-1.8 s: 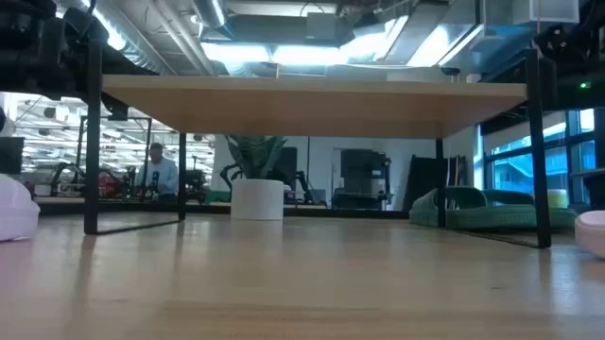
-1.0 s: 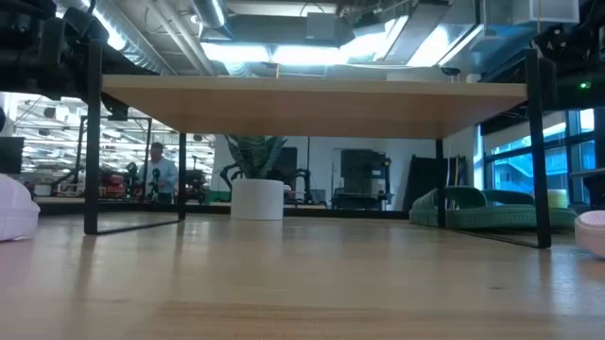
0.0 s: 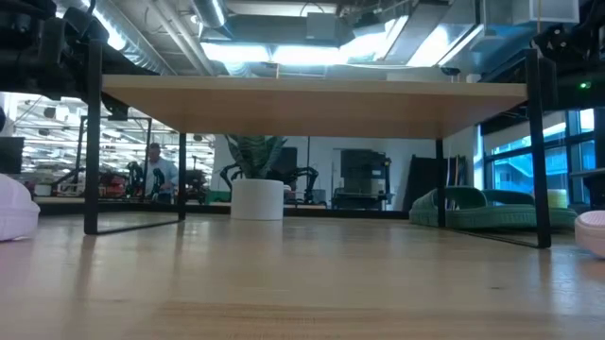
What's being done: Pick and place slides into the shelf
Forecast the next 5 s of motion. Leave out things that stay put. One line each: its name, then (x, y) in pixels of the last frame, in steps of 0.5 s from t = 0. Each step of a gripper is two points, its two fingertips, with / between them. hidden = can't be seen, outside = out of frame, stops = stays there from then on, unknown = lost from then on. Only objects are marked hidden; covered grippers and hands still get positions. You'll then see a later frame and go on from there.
robot's right gripper: (460, 94)/(462, 97) (460, 94)/(462, 97) (460, 94)/(462, 96) (460, 94)/(462, 96) (461, 92)/(462, 94) (461, 89)/(462, 92) (460, 88)/(463, 93) (462, 84)/(470, 87) (457, 69)/(468, 67) (476, 96)/(480, 88) (485, 157)/(480, 146)

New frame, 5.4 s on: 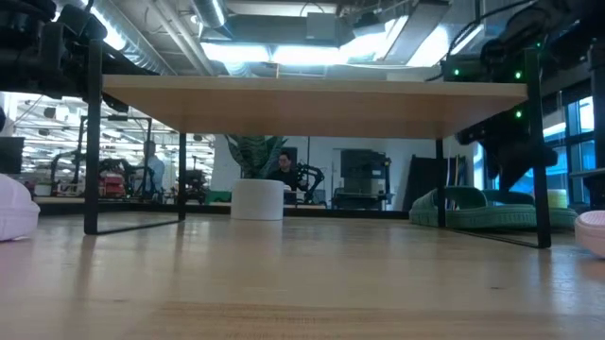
green slide sandal: (518, 212) (518, 212) (509, 180) (501, 148) (464, 110) (408, 67) (371, 43) (378, 51) (391, 62) stops
wooden shelf with black metal legs: (316, 117) (316, 117) (316, 117) (316, 117) (316, 117) (316, 117) (316, 117) (325, 118) (335, 120) stops
robot's right gripper: (495, 189)/(487, 177) (488, 193)/(483, 180) (490, 184)/(490, 184) (493, 146)/(493, 146) (459, 67)/(459, 67) (397, 49)/(397, 49) (348, 38)/(348, 38) (358, 63)/(358, 63) (363, 72)/(364, 71) (364, 75)/(366, 71) (348, 34)/(353, 36)

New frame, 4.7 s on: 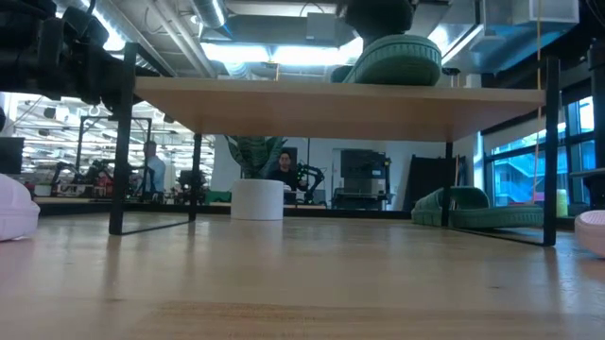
robot's right gripper: (363, 75)/(367, 70) outside outside (471, 90)/(463, 87) (468, 158)/(461, 152) (456, 176)/(450, 170) (465, 181)/(460, 175) (474, 177)/(470, 171) (475, 183)/(469, 179) (465, 199)/(460, 192) (464, 198)/(461, 192)

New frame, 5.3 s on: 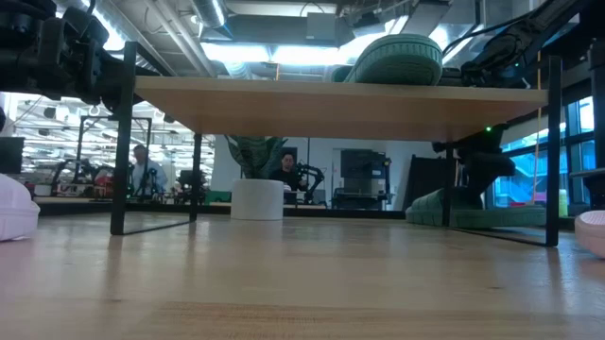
green slide sandal: (471, 210) (471, 206) (484, 186) (469, 88) (426, 25) (356, 7) (293, 7) (277, 20) (287, 33) (286, 43) (288, 46)
robot's right gripper: (462, 198)/(459, 191) (459, 194)/(459, 193) (474, 171)/(474, 171) (468, 77)/(468, 77) (417, 16)/(417, 16) outside outside (308, 40)/(308, 40) (313, 44)/(313, 44) (308, 69)/(309, 69) (313, 72)/(314, 72)

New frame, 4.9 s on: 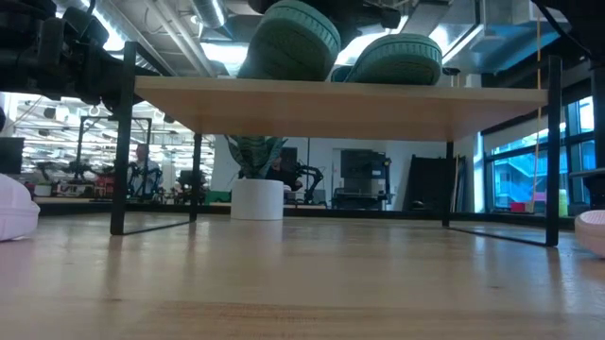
green slide sandal: (288, 45) (289, 48) (293, 49) (307, 59) (306, 60) (306, 60) (306, 60) (306, 60) (293, 62) stops
robot's right gripper: (313, 72)/(314, 72) (314, 77)/(315, 78) (312, 78)/(317, 78) (306, 77)/(322, 78) (307, 73)/(323, 75) (316, 37)/(331, 42) outside outside/(385, 4) (341, 50)/(344, 54) (314, 38)/(317, 43) outside

